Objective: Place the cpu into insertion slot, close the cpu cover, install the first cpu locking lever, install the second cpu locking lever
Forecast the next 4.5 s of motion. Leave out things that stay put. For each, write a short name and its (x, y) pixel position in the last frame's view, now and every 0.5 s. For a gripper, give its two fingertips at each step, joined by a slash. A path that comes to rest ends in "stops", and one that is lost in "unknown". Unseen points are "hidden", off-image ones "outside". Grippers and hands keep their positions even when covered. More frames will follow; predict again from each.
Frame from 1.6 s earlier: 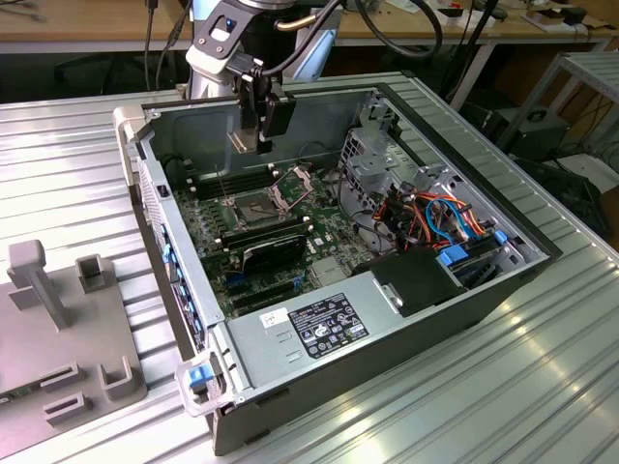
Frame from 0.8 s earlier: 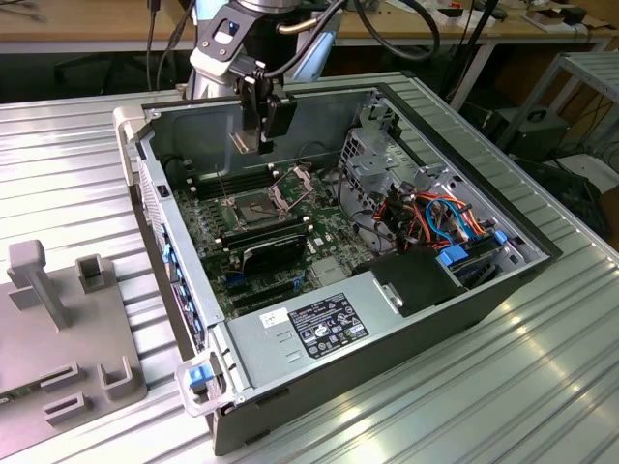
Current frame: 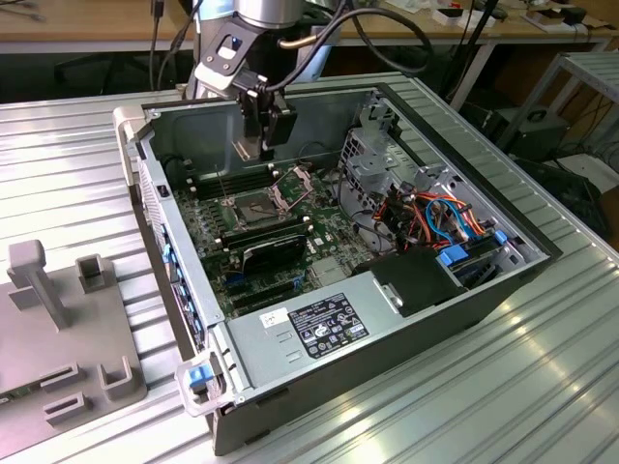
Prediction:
square silver CPU: (255, 148) (256, 156) (257, 163) (257, 164) (259, 167) (260, 171) (260, 175) stops
gripper: (266, 157)/(253, 137) (266, 161)/(253, 142) (268, 171)/(255, 152) (268, 173)/(255, 153) (269, 176)/(256, 156) (271, 179)/(259, 160) (271, 184)/(259, 165) stops

